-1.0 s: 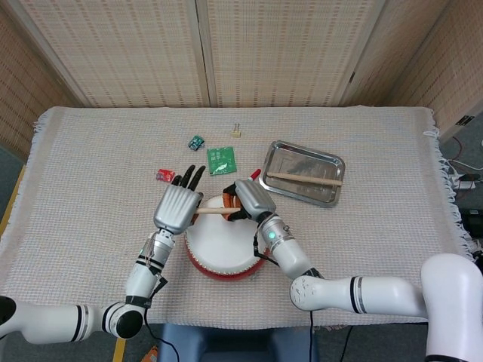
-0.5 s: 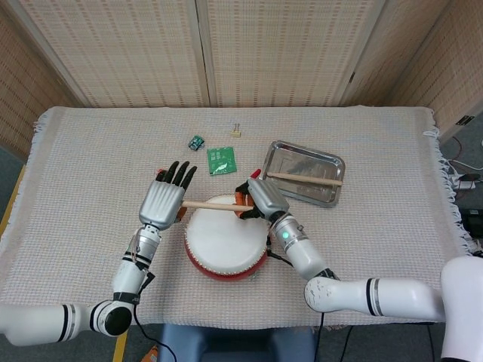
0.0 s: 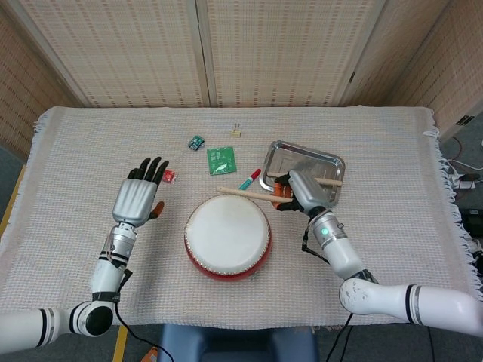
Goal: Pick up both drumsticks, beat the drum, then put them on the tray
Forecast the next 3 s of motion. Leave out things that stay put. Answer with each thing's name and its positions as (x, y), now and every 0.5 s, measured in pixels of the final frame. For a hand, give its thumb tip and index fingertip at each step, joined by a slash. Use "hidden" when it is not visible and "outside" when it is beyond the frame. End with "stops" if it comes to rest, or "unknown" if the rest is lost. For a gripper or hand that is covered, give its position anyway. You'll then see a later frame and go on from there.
wooden drumstick: (259, 196) (297, 183) (304, 184) stops
left robot hand: (162, 203)/(168, 161) (147, 209)/(152, 167) (143, 210)/(146, 169) (143, 210)/(146, 169) (142, 210)/(145, 169) (141, 210)/(143, 168) (120, 210)/(117, 168)
right robot hand: (275, 205)/(277, 195) (309, 193)/(312, 184) (314, 192)/(317, 183) (315, 192)/(318, 183) (307, 192)/(314, 183) (309, 193)/(311, 158) (331, 191)/(328, 159)

